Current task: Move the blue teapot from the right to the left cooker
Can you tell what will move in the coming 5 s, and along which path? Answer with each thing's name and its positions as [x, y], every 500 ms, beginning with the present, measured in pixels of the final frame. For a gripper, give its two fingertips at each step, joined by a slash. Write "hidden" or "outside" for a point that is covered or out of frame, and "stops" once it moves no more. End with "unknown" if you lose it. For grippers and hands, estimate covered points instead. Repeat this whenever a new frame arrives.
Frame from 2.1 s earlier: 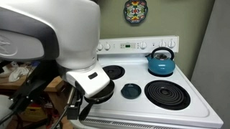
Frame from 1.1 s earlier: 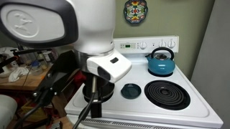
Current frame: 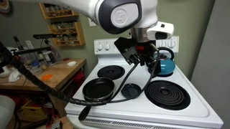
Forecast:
gripper: [153, 77]/[143, 66] [156, 73]/[146, 63] [157, 59]/[150, 51] [159, 59]/[152, 51] [163, 54]/[155, 47] [166, 51]/[158, 44] [165, 51]/[159, 43] [163, 51]/[158, 43] [164, 53]/[159, 45] [164, 53]/[161, 48] [163, 52]/[161, 49]

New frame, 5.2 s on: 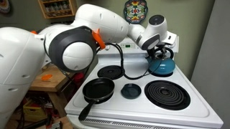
blue teapot: [161, 63] [161, 63] [160, 62] [160, 61] [159, 59] [156, 59] [150, 59] [143, 59] [138, 59] [132, 59] [127, 59]
gripper: [162, 52]/[161, 50] [162, 52]/[161, 51] [160, 51]/[160, 50] [160, 51]/[159, 50] [159, 48]/[158, 47] [155, 48]/[155, 47] [149, 48]/[149, 47] [144, 48]/[143, 47] [137, 48]/[137, 47] [131, 49]/[131, 48] [126, 49]/[126, 48]

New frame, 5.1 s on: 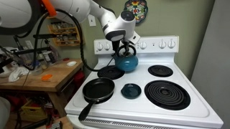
blue teapot: [126, 59] [122, 60] [121, 61] [118, 61] [114, 62] [111, 63] [110, 64] stops
gripper: [126, 49]/[125, 48] [122, 49]/[121, 48] [120, 50]/[120, 49] [118, 52]/[117, 51] [113, 51]/[113, 51] [109, 53]/[109, 52] [107, 54]/[107, 53] [108, 54]/[107, 53] [108, 55]/[108, 52] [107, 53]/[106, 46] [101, 56]/[100, 47]

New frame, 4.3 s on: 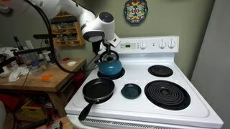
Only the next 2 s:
gripper: [108, 54]/[107, 48] [103, 54]/[102, 45] [101, 57]/[100, 50] [107, 47]/[105, 41] [110, 44]/[107, 38]

